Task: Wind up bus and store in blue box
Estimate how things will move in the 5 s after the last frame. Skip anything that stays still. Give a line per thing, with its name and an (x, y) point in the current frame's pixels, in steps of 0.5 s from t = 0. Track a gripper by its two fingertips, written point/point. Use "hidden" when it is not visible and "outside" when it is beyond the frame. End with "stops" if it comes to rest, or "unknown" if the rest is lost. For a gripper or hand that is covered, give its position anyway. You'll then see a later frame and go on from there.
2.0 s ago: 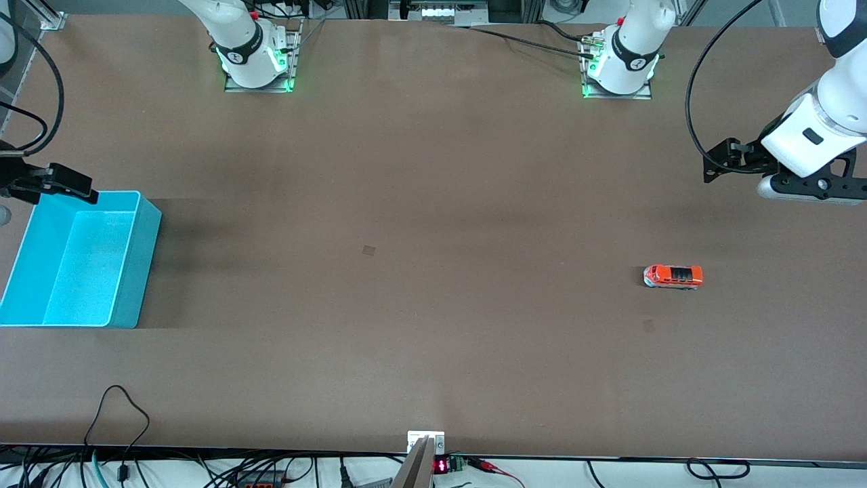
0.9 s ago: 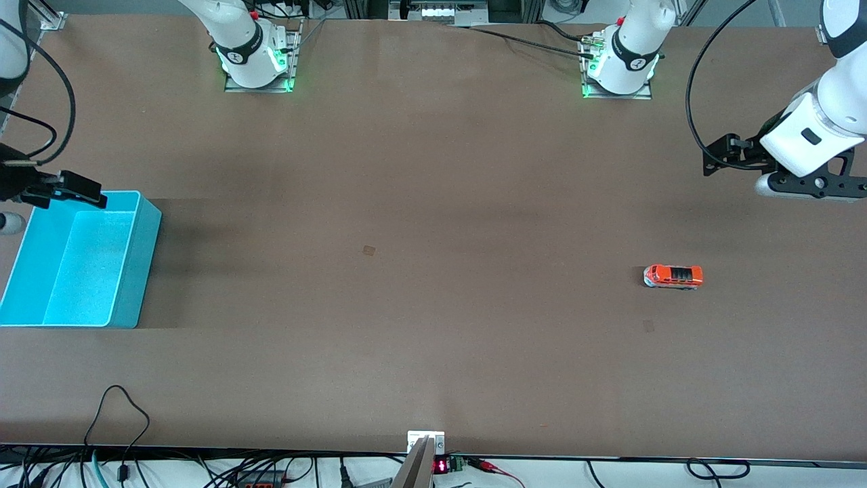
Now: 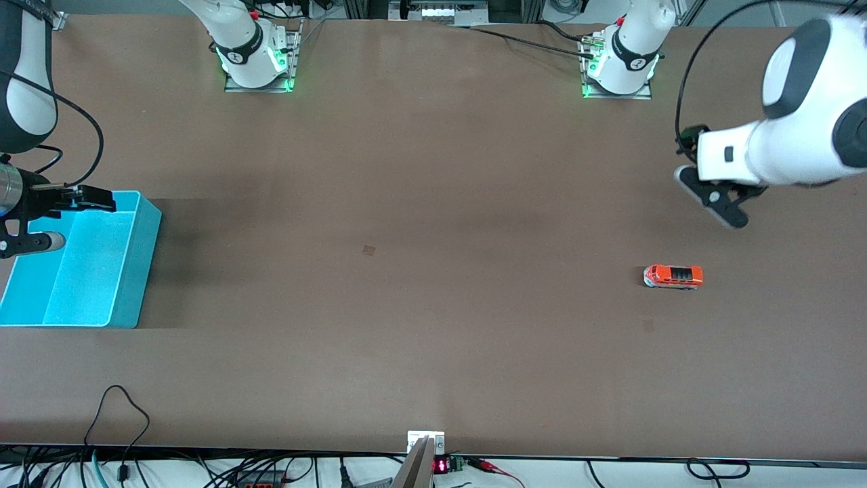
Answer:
orange toy bus: (673, 277) (673, 277) (673, 277) (673, 277) (673, 277) (674, 276) (680, 275) (706, 273) (728, 272) (732, 271) (724, 272)
robot's left gripper: (682, 150)/(718, 182) (708, 229)/(721, 270) (694, 250)/(699, 288) (676, 251)/(680, 285) (671, 258)/(674, 288) (672, 265)/(674, 284) (674, 265)/(677, 284) (704, 264)/(710, 282) (729, 261)/(735, 280) stops
robot's right gripper: (62, 213)/(112, 207) (68, 212)/(117, 208) (84, 205)/(130, 207) (88, 198)/(133, 201) (97, 197)/(143, 198) stops

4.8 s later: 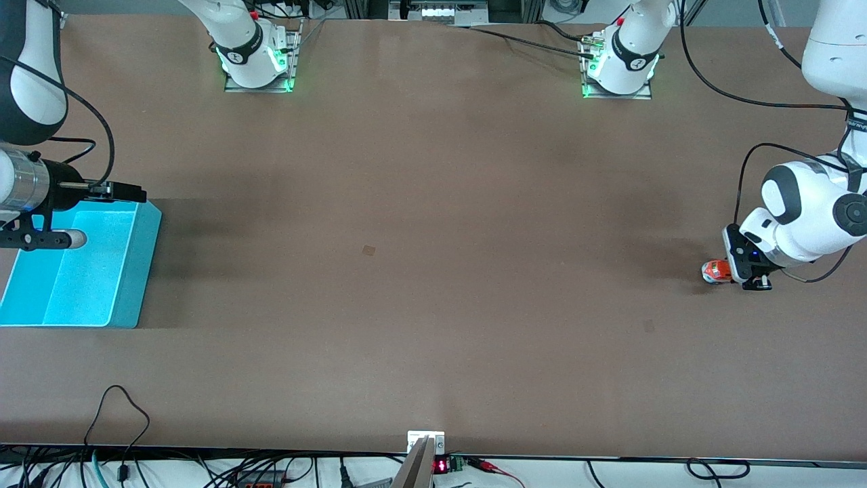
orange toy bus: (732, 271) (715, 272) (643, 274) (572, 275) (474, 277) (370, 279) (300, 280) (277, 281) stops
robot's left gripper: (729, 261)/(735, 280) (730, 254)/(738, 289) (737, 239)/(747, 277) (729, 212)/(747, 251) (724, 198)/(763, 228) (731, 182)/(784, 201) (731, 182)/(784, 182) (726, 168)/(778, 169) (709, 166)/(764, 169) stops
robot's right gripper: (96, 195)/(142, 197) (95, 195)/(140, 197) (94, 195)/(140, 197) (94, 195)/(139, 197) (94, 195)/(139, 197) (93, 195)/(138, 197) (84, 195)/(129, 196) (83, 199)/(128, 193) (141, 225)/(178, 207) (199, 259)/(222, 225) (238, 278)/(253, 242)

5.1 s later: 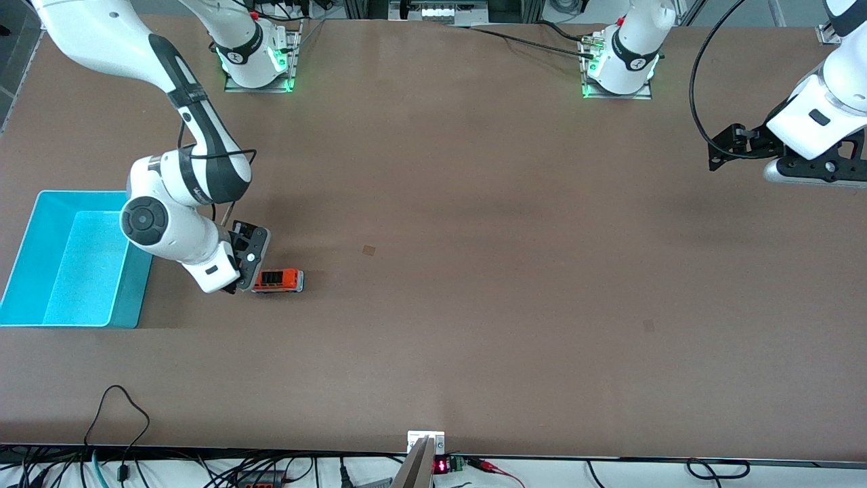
orange toy bus: (276, 281) (276, 281) (276, 281) (276, 281) (276, 281) (249, 291) (141, 287) (79, 268) (89, 262) (96, 257) (99, 254)
robot's right gripper: (244, 282)/(256, 246) (262, 288)/(272, 252) (272, 294)/(281, 259) (275, 293)/(283, 263) (276, 291)/(282, 271) (238, 299)/(255, 281) (132, 290)/(156, 280) (69, 274)/(95, 269) (84, 264)/(106, 262) (88, 261)/(109, 260) (95, 258)/(116, 257)

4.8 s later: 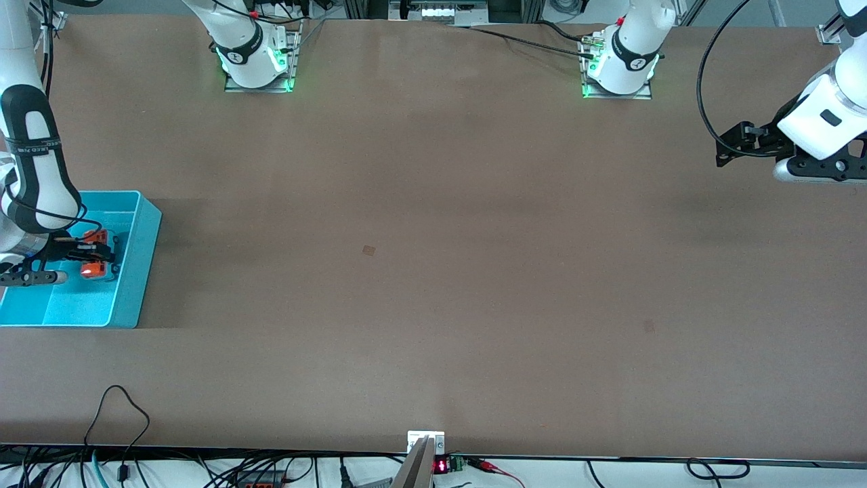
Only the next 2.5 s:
robot's right gripper: (93, 259)/(113, 258) (85, 257)/(118, 256) (54, 259)/(92, 255) (15, 235)/(66, 222) (26, 178)/(83, 172) (29, 174)/(87, 169)

